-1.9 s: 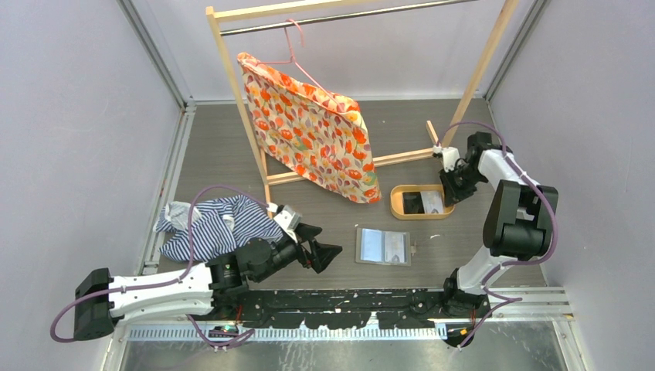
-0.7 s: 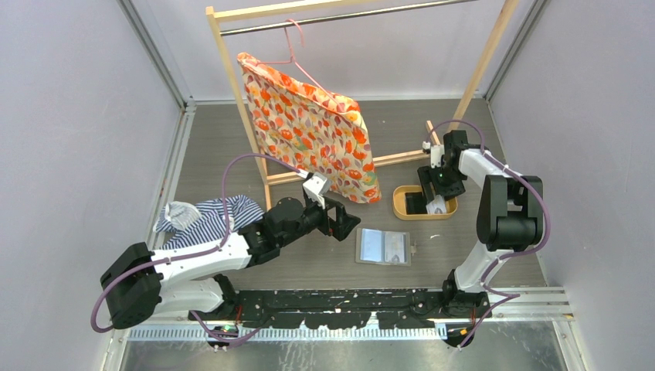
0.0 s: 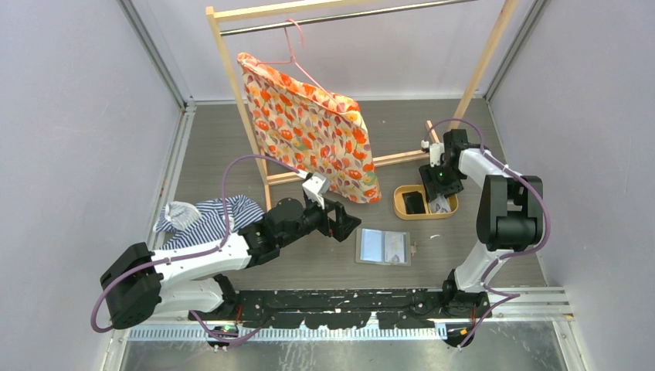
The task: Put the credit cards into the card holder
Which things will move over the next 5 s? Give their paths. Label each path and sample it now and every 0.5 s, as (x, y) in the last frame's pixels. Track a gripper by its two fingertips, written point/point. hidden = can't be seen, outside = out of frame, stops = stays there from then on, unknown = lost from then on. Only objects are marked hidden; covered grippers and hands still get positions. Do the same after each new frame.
white credit card: (438, 203) (437, 203) (428, 198) (418, 193) (410, 195) (403, 202) (391, 223) (379, 244) (374, 252) stops
robot's left gripper: (338, 205)/(360, 219) (338, 206)/(359, 220) (340, 207)/(361, 220) (360, 217)/(377, 224) (386, 215)/(397, 216) (398, 207)/(402, 207) (396, 212)/(396, 212) (376, 252)/(376, 252) (369, 257)/(369, 257) stops
robot's right gripper: (429, 201)/(444, 197) (434, 199)/(440, 198) (435, 198)/(435, 198) (414, 186)/(415, 186) (399, 189)/(399, 189) (395, 196)/(395, 196) (395, 199)/(397, 197) (406, 230)/(408, 223) (401, 246)/(401, 246) stops

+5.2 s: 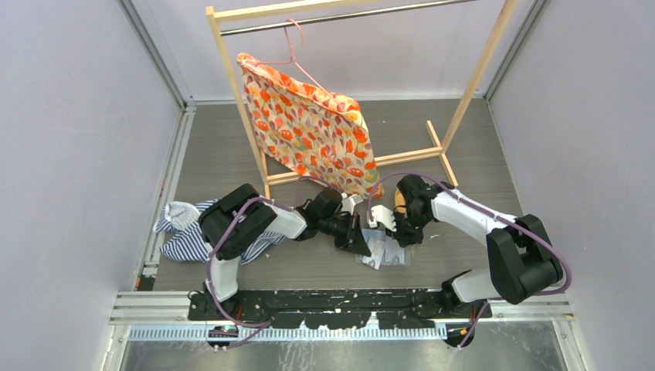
white credit card: (372, 251) (376, 249) (380, 249) (384, 250) (387, 252) (386, 253) (383, 253) (381, 253) (384, 255) stops
robot's left gripper: (370, 254)/(370, 254) (373, 252)/(373, 252) (375, 249)/(375, 249) (380, 248)/(380, 248) (385, 251)/(385, 251) (382, 252)/(387, 251) (378, 251)/(386, 250) stops

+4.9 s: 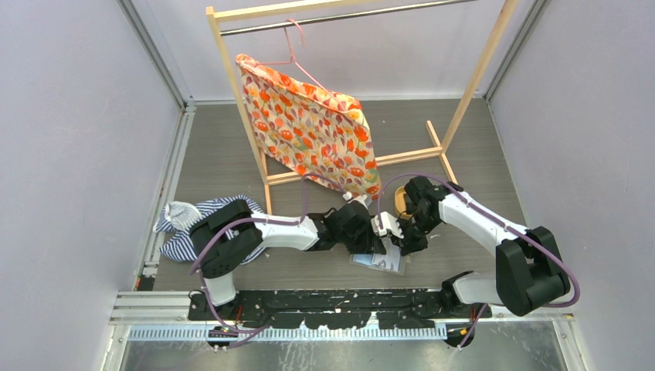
white credit card: (385, 257) (390, 257) (395, 257) (397, 256) (398, 255) stops
robot's left gripper: (374, 252)/(385, 252) (383, 255)/(392, 254) (387, 256)/(395, 255) (382, 254)/(387, 253) (382, 250)/(383, 250) (391, 254)/(391, 254) (391, 255)/(395, 255) (372, 242)/(379, 245) (318, 213)/(344, 224) (305, 218)/(332, 227) (306, 221)/(332, 228)
robot's right gripper: (401, 255)/(400, 252) (401, 254)/(400, 252) (404, 250)/(403, 248) (408, 248)/(408, 246) (406, 251)/(406, 250) (405, 251)/(405, 251) (407, 248)/(407, 248) (417, 218)/(418, 217) (421, 202)/(426, 199) (407, 201)/(422, 197) (404, 204)/(423, 199)

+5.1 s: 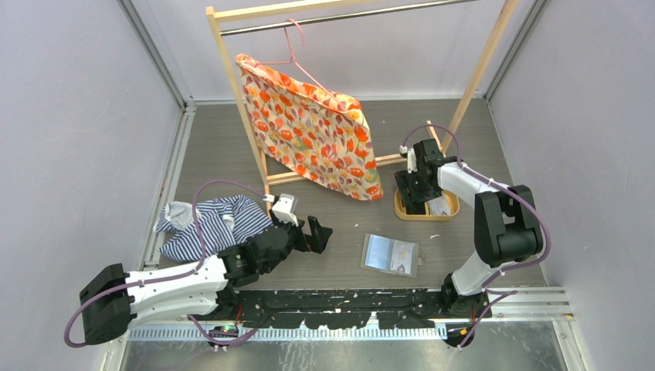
robot's left gripper: (305, 222)/(331, 229) (303, 223)/(329, 229) (306, 224)/(331, 230) (310, 225)/(335, 232) (311, 226)/(336, 232) (316, 226)/(340, 233) (330, 228)/(352, 236) (365, 223)/(382, 230) (393, 215)/(403, 218) (401, 208)/(410, 209) (400, 207)/(409, 208)
robot's right gripper: (404, 205)/(423, 200) (406, 204)/(422, 200) (410, 199)/(417, 197) (405, 206)/(425, 202) (404, 204)/(419, 200) (406, 200)/(422, 196) (406, 197)/(420, 196) (408, 194)/(421, 196) stops

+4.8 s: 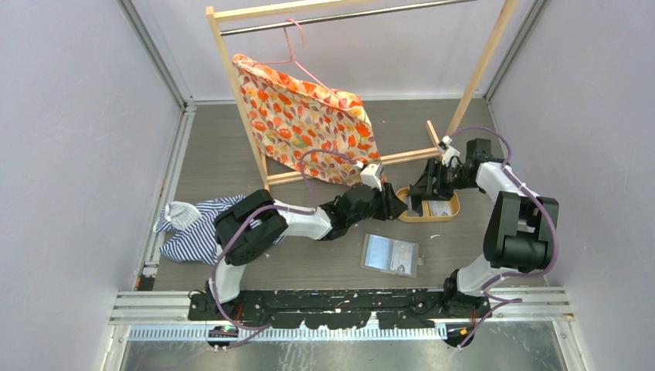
black credit card: (416, 204) (417, 204) (418, 204) (416, 204) (416, 204) (417, 204) (426, 205) (432, 206) stops
robot's left gripper: (399, 205)/(407, 207) (400, 209)/(410, 211) (402, 207)/(412, 208) (401, 207)/(410, 207) (401, 207)/(409, 207) (402, 205)/(411, 206) (405, 206)/(408, 207) (404, 207)/(405, 207) (402, 204)/(406, 204) (372, 204)/(385, 210) (350, 209)/(365, 216)
robot's right gripper: (410, 194)/(420, 198) (410, 193)/(421, 197) (410, 194)/(420, 198) (410, 194)/(420, 198) (410, 194)/(421, 198) (410, 194)/(420, 198) (410, 195)/(420, 198) (412, 197)/(418, 199) (420, 196)/(435, 193) (422, 204)/(442, 197) (421, 206)/(441, 200)

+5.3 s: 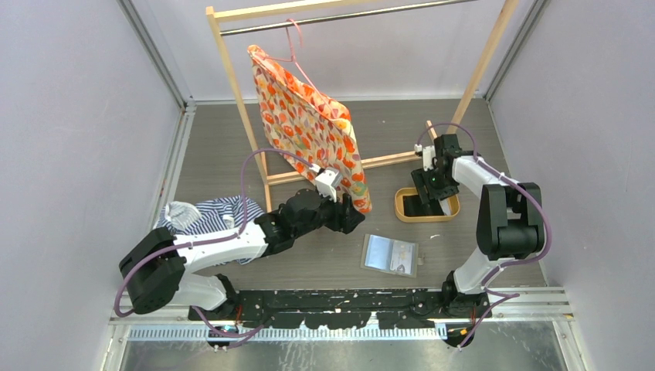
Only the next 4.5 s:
robot's left gripper: (348, 208)/(363, 216) (347, 210)/(362, 217) (347, 210)/(363, 217) (348, 210)/(364, 217) (349, 211)/(365, 218) (360, 218)/(375, 224) (385, 216)/(399, 219) (403, 211)/(414, 211) (408, 210)/(418, 210) (408, 209)/(416, 209)
robot's right gripper: (423, 205)/(441, 199) (430, 203)/(444, 200) (432, 203)/(442, 200) (429, 208)/(450, 203) (430, 205)/(446, 202) (427, 197)/(442, 196) (421, 197)/(433, 199) (416, 195)/(427, 199) stops

